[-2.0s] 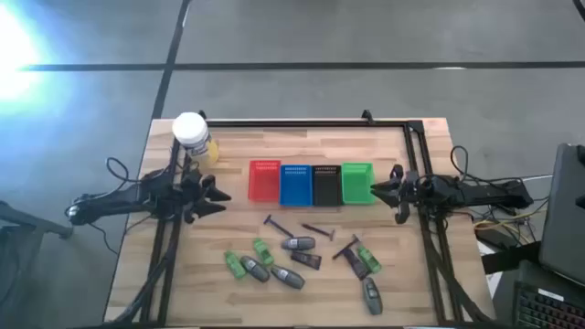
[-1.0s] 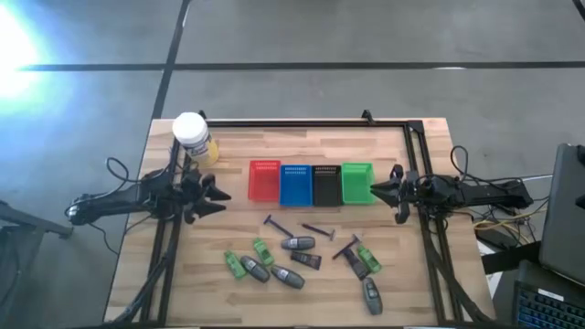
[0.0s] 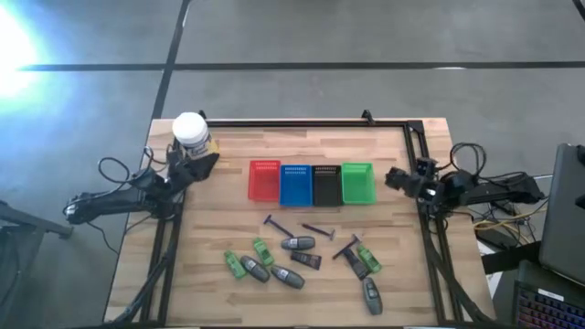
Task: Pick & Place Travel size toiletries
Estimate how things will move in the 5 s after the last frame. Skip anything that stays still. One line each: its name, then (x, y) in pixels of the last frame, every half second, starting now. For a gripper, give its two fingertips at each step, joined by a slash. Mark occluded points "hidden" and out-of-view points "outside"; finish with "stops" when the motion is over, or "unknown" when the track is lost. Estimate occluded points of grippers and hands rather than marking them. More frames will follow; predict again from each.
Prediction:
small green bottle: (368, 259) (368, 259) (368, 259) (368, 259) hidden hidden hidden (371, 195) (364, 181) (335, 183) (331, 188)
robot's left gripper: (222, 157)/(219, 156) (228, 163)/(225, 168) (229, 166)/(224, 168) (233, 174)/(229, 178) (237, 187)/(234, 192) (237, 188)/(234, 192) (237, 186)/(234, 189) (236, 183)/(235, 186) stops
robot's right gripper: (389, 179)/(383, 177) (360, 204)/(358, 203) (377, 242)/(377, 241) (379, 252)/(383, 250) (371, 269)/(384, 259) (371, 268)/(381, 258) (378, 257)/(381, 253) (367, 210)/(372, 210) (359, 187)/(363, 188) (331, 192)/(335, 192) (322, 189)/(328, 190)

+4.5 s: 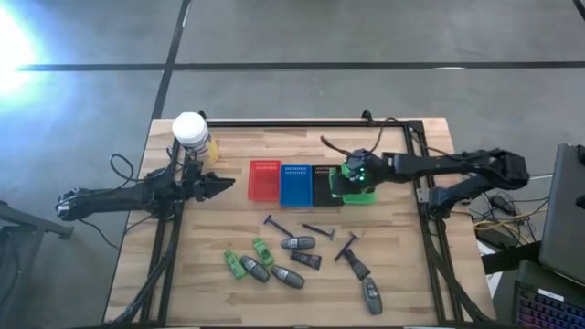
small green bottle: (335, 183) (331, 188) (327, 193) (324, 197) stops
black tube: (356, 264) (356, 264) (356, 264) (356, 264) (356, 264) (357, 264) hidden (362, 196) (356, 175) hidden (357, 181)
robot's right gripper: (331, 192)/(335, 192) (322, 189)/(328, 190) (331, 199)/(342, 197) (365, 248)/(374, 238) (350, 266)/(359, 252) (350, 263)/(357, 255) (352, 253)/(354, 251) (361, 180)/(364, 179) (354, 178)/(361, 178) (348, 192)/(358, 189) (332, 234)/(338, 226)

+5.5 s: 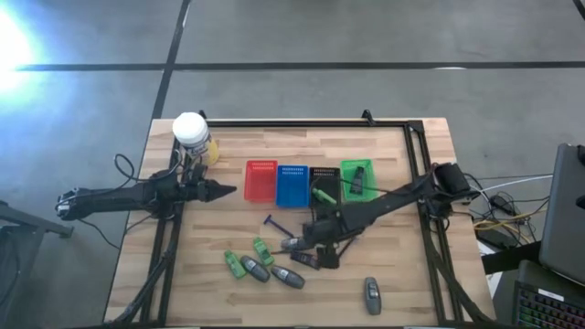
black tube: (306, 260) (306, 260) hidden hidden (288, 266) (300, 251) (327, 215) (354, 179) (355, 185) hidden (354, 186)
robot's left gripper: (237, 190)/(237, 191) (237, 192)/(238, 192) (237, 195)/(237, 196) (237, 198)/(237, 199) (237, 198)/(237, 200) (237, 199)/(237, 200) (237, 199)/(237, 201) (237, 199)/(237, 201) (237, 200)/(237, 200) (237, 198)/(237, 198) (236, 204)/(236, 206)
robot's right gripper: (317, 251)/(317, 237) (310, 270)/(311, 257) (294, 270)/(296, 255) (284, 269)/(285, 253) (277, 268)/(285, 255) (278, 262)/(280, 259) (309, 229)/(312, 226) (353, 174)/(356, 173) (353, 180)/(363, 177) (323, 225)/(333, 215) (343, 279)/(352, 270)

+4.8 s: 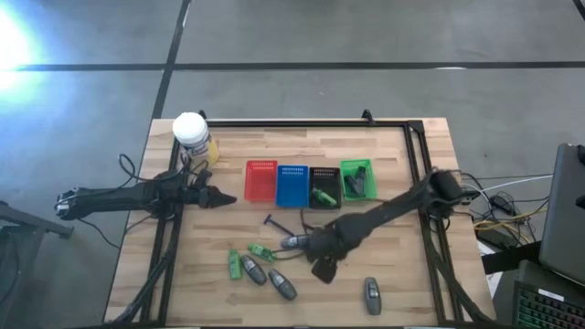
gray bottle: (373, 296) (373, 296) (373, 296) (372, 296) (370, 297) (368, 296) hidden (298, 227) (298, 220) stops
robot's left gripper: (237, 201)/(237, 202) (236, 206)/(236, 208) (235, 209)/(235, 211) (235, 210)/(234, 212) (235, 209)/(235, 211) (236, 204)/(230, 208) (237, 193)/(231, 206) (254, 194)/(248, 210) (280, 193)/(274, 209) (295, 206)/(287, 220) (299, 215)/(291, 228)
robot's right gripper: (328, 266)/(335, 254) (360, 298)/(376, 294) (365, 301)/(386, 297) (362, 305)/(381, 302) (362, 307)/(377, 305) (348, 297)/(358, 293) (312, 272)/(319, 264) (295, 241)/(300, 235) (306, 238)/(310, 231) stops

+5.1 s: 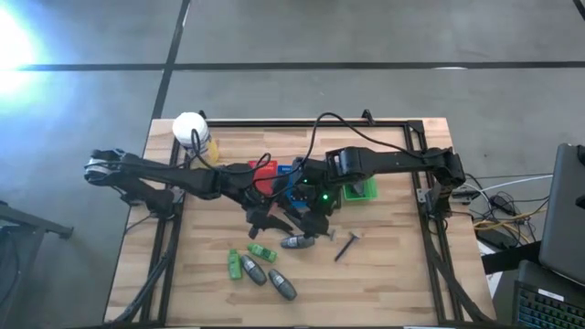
gray bottle: (298, 219) (298, 219) (298, 219) (298, 219) (297, 219) (297, 219) (296, 219) (296, 219) (298, 216) (300, 210) (300, 204)
robot's left gripper: (300, 217)/(293, 229) (302, 214)/(295, 227) (301, 215)/(297, 222) (301, 213)/(294, 225) (301, 214)/(294, 226) (301, 213)/(294, 225) (301, 213)/(295, 225) (300, 215)/(295, 224) (298, 206)/(295, 213) stops
robot's right gripper: (306, 237)/(308, 229) (307, 238)/(309, 231) (308, 239)/(310, 232) (308, 238)/(309, 231) (308, 238)/(309, 230) (307, 237)/(309, 230) (306, 236)/(308, 228) (305, 237)/(308, 229) (306, 238)/(310, 226) (303, 230)/(308, 220) (303, 227)/(307, 216)

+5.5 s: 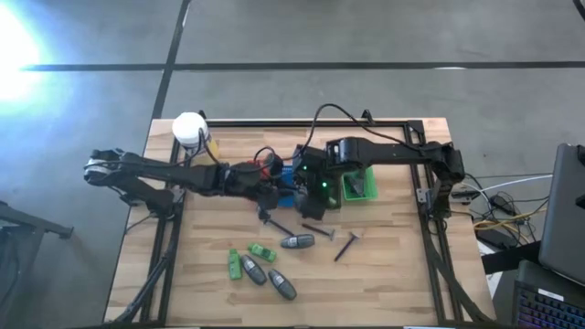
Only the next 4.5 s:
gray bottle: (300, 197) (289, 187) stops
red basket: (261, 181) (261, 181) (250, 182) (244, 182) stops
robot's left gripper: (296, 190)/(295, 194) (288, 179)/(287, 183) (280, 173)/(279, 177) (243, 177)/(243, 181) (238, 187)/(238, 197) (255, 189)/(254, 200) (259, 180)/(258, 191) (246, 180)/(246, 192) (240, 187)/(238, 199) (240, 188)/(238, 200)
robot's right gripper: (302, 212)/(306, 201) (297, 199)/(301, 190) (304, 191)/(309, 181) (315, 201)/(321, 187) (314, 206)/(321, 190) (313, 206)/(320, 191) (318, 219)/(321, 204) (312, 256)/(311, 238) (306, 252)/(307, 232) (302, 253)/(301, 235)

